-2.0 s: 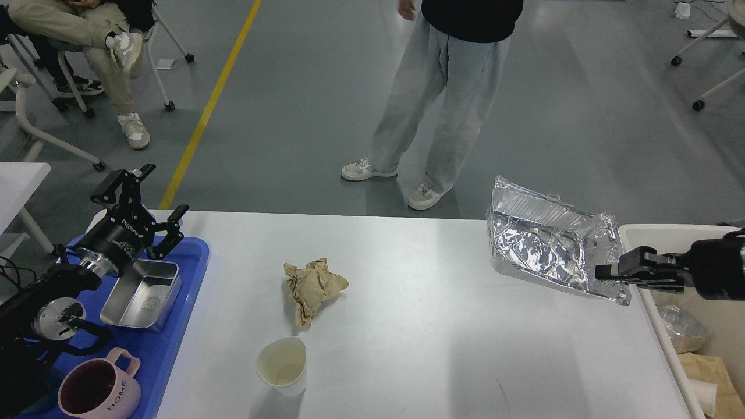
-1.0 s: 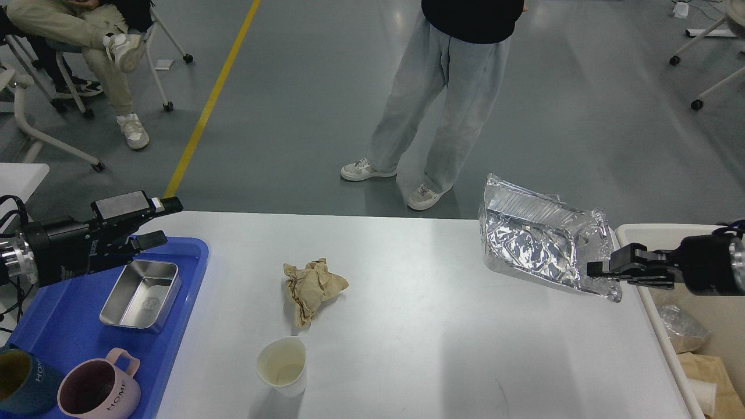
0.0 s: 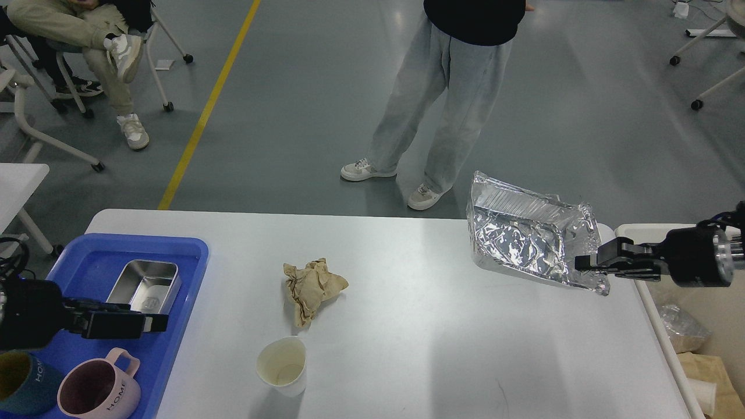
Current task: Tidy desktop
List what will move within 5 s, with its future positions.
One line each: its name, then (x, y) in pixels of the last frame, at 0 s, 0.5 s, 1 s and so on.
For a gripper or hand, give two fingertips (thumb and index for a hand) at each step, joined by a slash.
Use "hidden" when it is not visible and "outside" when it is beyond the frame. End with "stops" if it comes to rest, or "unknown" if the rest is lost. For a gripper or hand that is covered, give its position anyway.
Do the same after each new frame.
aluminum foil tray: (534, 234) (533, 235) (531, 237) (532, 236) (533, 235) (529, 236) (503, 240) (473, 247) (467, 238) (470, 231) (470, 226)
white paper cup: (283, 365) (283, 365) (284, 367) (291, 378) (276, 350) (219, 268) (309, 211) (425, 170) (469, 175) (483, 206) (505, 239)
robot's left gripper: (175, 318)/(139, 309) (277, 358)/(246, 340) (296, 363)/(281, 351) (288, 363)/(287, 362) (276, 344)/(275, 343) (212, 257)/(211, 256) (253, 145)/(252, 145) (422, 130)/(420, 130) (452, 165)/(450, 166) (467, 190)/(462, 191) (485, 180)/(455, 187)
robot's right gripper: (568, 263)/(568, 263) (568, 264)/(568, 264) (566, 266)/(566, 266) (567, 265)/(567, 265) (568, 264)/(568, 264) (565, 264)/(565, 264) (538, 266)/(538, 266) (504, 273)/(504, 273) (504, 258)/(504, 258) (507, 248)/(507, 248) (509, 243)/(509, 243)

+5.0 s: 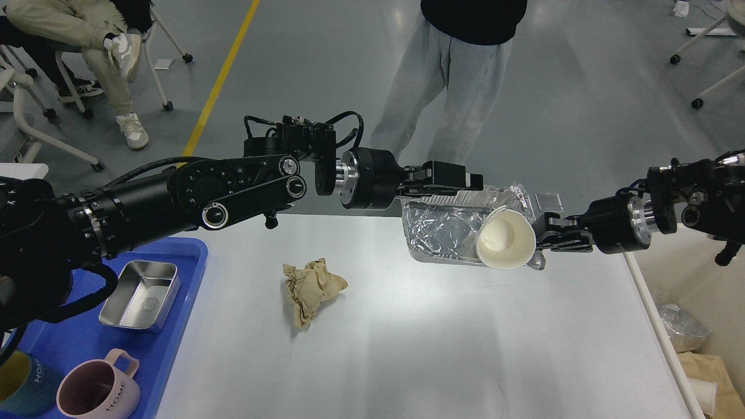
aluminum foil tray: (470, 226) (476, 225) (490, 227) (497, 232) (497, 235) (497, 237) (497, 237) (495, 235) (498, 234) stops
white paper cup: (505, 239) (510, 240) (523, 246) (531, 251) (531, 253) (531, 255) (532, 256) (538, 256) (540, 255) stops
robot's left gripper: (485, 181)/(455, 187) (478, 102)/(444, 122) (362, 13)/(335, 45) (264, 72)/(240, 99) (196, 192)/(160, 196) (146, 250)/(105, 245) (211, 244)/(175, 237) (299, 267)/(267, 258) (323, 274)/(291, 265) (313, 291)/(301, 288) (318, 287)/(317, 287)
robot's right gripper: (509, 243)/(509, 243) (516, 247)/(516, 247) (530, 250)/(530, 250) (536, 255)/(536, 255) (537, 258)/(537, 258) (537, 260)/(537, 260) (537, 260)/(537, 260) (535, 258)/(535, 258) (538, 257)/(538, 257) (540, 256)/(540, 256) (545, 254)/(545, 254)

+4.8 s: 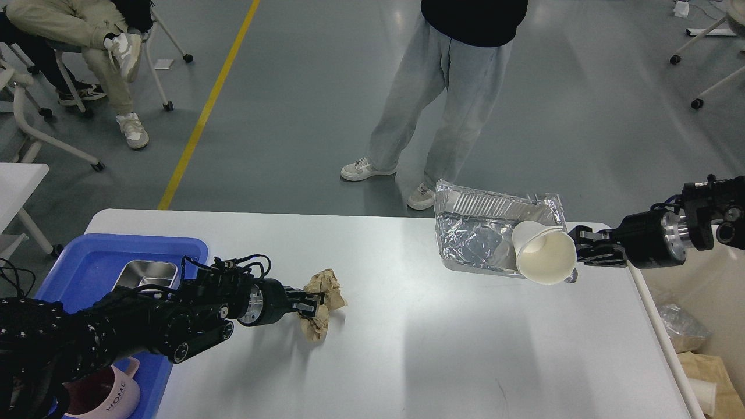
aluminum foil tray: (502, 232) (505, 230) (502, 233) (484, 236) (472, 236) (470, 229) (473, 227) (499, 218) (525, 208) (585, 212) (669, 246)
white paper cup: (544, 253) (547, 253) (543, 255) (526, 256) (514, 254) (512, 247) (516, 246) (539, 239) (564, 232) (617, 241) (687, 285)
crumpled brown paper: (320, 304) (284, 274) (212, 217) (290, 165) (393, 153) (458, 195) (460, 213) (488, 205) (517, 197) (580, 201) (665, 243)
robot's left gripper: (318, 294)/(316, 293) (285, 265)/(283, 264) (215, 207)/(213, 206) (250, 120)/(247, 120) (405, 144)/(401, 144) (465, 189)/(455, 188) (468, 184)/(430, 180) (504, 118)/(460, 130) outside/(293, 2) (117, 20)/(152, 70) (53, 54)/(101, 97)
robot's right gripper: (541, 255)/(541, 255) (544, 255)/(544, 255) (541, 257)/(541, 257) (533, 258)/(533, 258) (511, 257)/(511, 257) (510, 250)/(510, 250) (512, 249)/(512, 249) (518, 248)/(518, 248) (543, 234)/(543, 234) (623, 253)/(623, 253) (741, 320)/(741, 320)

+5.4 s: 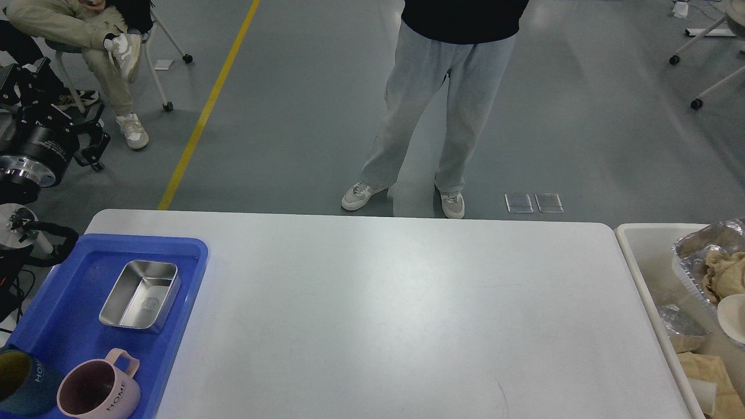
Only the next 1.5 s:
aluminum foil tray: (733, 272) (691, 313) (678, 335) (678, 336)
white paper cup: (740, 319) (712, 344) (700, 381) (698, 396)
crumpled brown paper: (731, 276) (692, 305) (676, 324) (678, 326)
human hand on the left: outside outside (378, 58)/(367, 69) (354, 56)/(361, 84)
human hand on the right: outside outside (559, 91)/(558, 105) (568, 109)/(569, 122)
robot's left gripper: (49, 61)/(98, 102) (48, 60)/(97, 101) (41, 53)/(91, 95) (39, 44)/(95, 84)
robot's right gripper: outside outside outside (711, 118)/(673, 157)

